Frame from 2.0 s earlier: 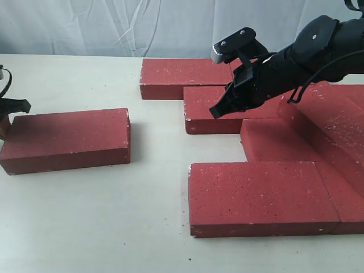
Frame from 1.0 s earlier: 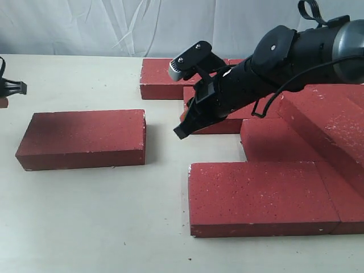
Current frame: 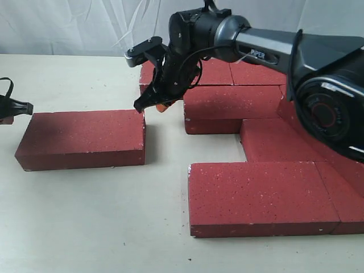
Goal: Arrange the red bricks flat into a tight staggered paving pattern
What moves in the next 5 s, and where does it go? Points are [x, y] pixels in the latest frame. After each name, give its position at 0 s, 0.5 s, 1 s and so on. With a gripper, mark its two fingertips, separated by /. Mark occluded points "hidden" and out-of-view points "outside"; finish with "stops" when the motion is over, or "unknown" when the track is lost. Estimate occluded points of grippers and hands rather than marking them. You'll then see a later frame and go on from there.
red brick: [83, 139] [83, 139] [93, 144] [100, 146] [108, 148] [112, 149] stops
robot's left gripper: [12, 120]/[12, 120] [29, 125]/[29, 125] [45, 130]/[45, 130] [58, 136]/[58, 136] [58, 135]/[58, 135] [51, 124]/[51, 124] [50, 122]/[51, 122] stops
robot's right gripper: [159, 109]/[159, 109] [149, 128]/[149, 128] [158, 134]/[158, 134] [176, 136]/[176, 136] [182, 133]/[182, 133] [186, 118]/[186, 118] [174, 116]/[174, 116] [212, 81]/[212, 81] [213, 108]/[213, 108] [191, 92]/[191, 92] [187, 128]/[187, 128]

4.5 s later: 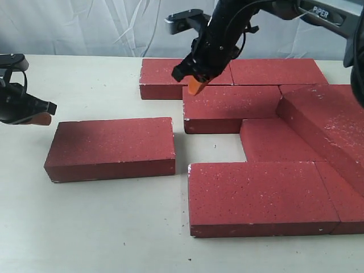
red brick: [112, 149] [112, 149] [112, 149] [112, 149] [112, 149] [112, 150] [113, 151] [113, 152] [116, 153] [125, 154] [125, 154]
robot's left gripper: [50, 121]/[50, 121] [50, 121]/[50, 121] [50, 121]/[50, 121] [50, 121]/[50, 121] [50, 121]/[50, 121] [55, 121]/[55, 121] [52, 125]/[52, 125] [47, 137]/[47, 137] [58, 151]/[58, 151] [72, 146]/[72, 146] [70, 142]/[70, 142]
robot's right gripper: [191, 92]/[191, 92] [187, 128]/[187, 128] [169, 111]/[169, 111] [180, 113]/[180, 113] [157, 96]/[157, 96] [157, 115]/[157, 115] [166, 104]/[166, 104] [193, 139]/[193, 139] [208, 126]/[208, 126] [208, 130]/[208, 130] [168, 158]/[168, 158]

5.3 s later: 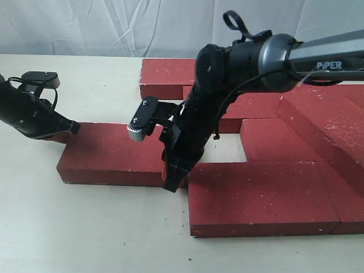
red brick: [125, 154] [126, 153] [127, 153] [129, 152] [130, 151] [131, 150] [131, 150] [131, 150] [143, 150] [148, 149] [149, 149]
robot's left gripper: [70, 140]/[70, 140] [69, 138]/[70, 138] [56, 138]/[57, 138] [72, 142]/[72, 142] [75, 139]/[76, 139] [69, 134]/[69, 134] [55, 139]/[55, 139] [62, 152]/[62, 152] [81, 150]/[81, 150] [91, 144]/[91, 144] [81, 145]/[81, 145]
robot's right gripper: [166, 178]/[166, 178] [166, 171]/[166, 171] [193, 135]/[193, 135] [194, 138]/[194, 138] [198, 140]/[198, 140] [214, 126]/[214, 126] [245, 111]/[245, 111] [245, 110]/[245, 110] [243, 109]/[243, 108] stops

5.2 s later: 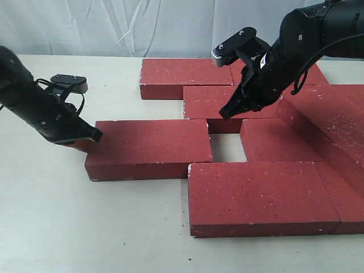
red brick: [150, 149] [162, 148] [167, 147] [189, 146] [189, 146] [189, 146] [189, 146] [189, 146] [189, 146] [188, 147] [185, 148]
red brick with speckled top: [340, 134] [340, 134] [340, 134] [340, 134] [340, 134] [340, 134] [340, 134] [340, 134] [335, 133] [311, 133] [287, 138]
robot's left gripper: [90, 150]/[90, 150] [103, 148]/[103, 148] [108, 148]/[108, 148] [131, 147]/[131, 147] [119, 143]/[119, 143] [125, 104]/[125, 104] [194, 81]/[194, 81] [189, 135]/[189, 135] [165, 129]/[165, 130] [163, 131]/[163, 131] [160, 129]/[160, 129]
robot's right gripper: [242, 108]/[242, 108] [242, 108]/[242, 108] [242, 108]/[242, 108] [242, 108]/[242, 108] [242, 108]/[242, 108] [264, 76]/[264, 76] outside outside outside [309, 110]/[309, 110] [314, 93]/[314, 93]

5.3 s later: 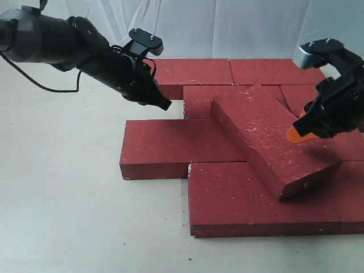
red brick with speckled top: [272, 140] [272, 140] [272, 140] [272, 140] [274, 139] [276, 138] [237, 85] [170, 71] [122, 81] [85, 93] [88, 106]
robot's left gripper: [163, 102]/[163, 102] [208, 95]/[209, 95] [210, 84]/[210, 84] [216, 85]/[216, 85] [219, 94]/[219, 94] [225, 94]/[225, 94] [185, 54]/[185, 54] [120, 56]/[120, 56] [63, 84]/[64, 84] [24, 100]/[24, 100] [26, 101]/[26, 101]
robot's right gripper: [290, 134]/[290, 134] [260, 128]/[260, 128] [310, 159]/[310, 159] [333, 206]/[333, 206] [324, 202]/[324, 202] [314, 183]/[314, 183] [285, 119]/[285, 119] [223, 86]/[223, 86] [160, 78]/[160, 78] [139, 89]/[139, 89] [166, 92]/[166, 92]

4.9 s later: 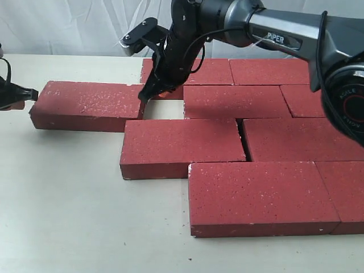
red brick with speckled top: [88, 106] [88, 106] [88, 106] [88, 106] [88, 106] [88, 106] [88, 106] [89, 106] [94, 107] [100, 108] [100, 108]
robot's left gripper: [23, 104]/[24, 104] [74, 122]/[74, 122] [112, 147]/[112, 147] [129, 144]/[129, 144] [124, 143]/[124, 143] [77, 94]/[78, 94] [22, 100]/[22, 100] [30, 105]/[31, 105] [44, 109]/[44, 109] stops
robot's right gripper: [160, 94]/[160, 94] [225, 94]/[225, 94] [246, 108]/[246, 108] [245, 105]/[245, 105] [245, 105]/[245, 105] [241, 100]/[241, 100] [237, 95]/[237, 95] stops

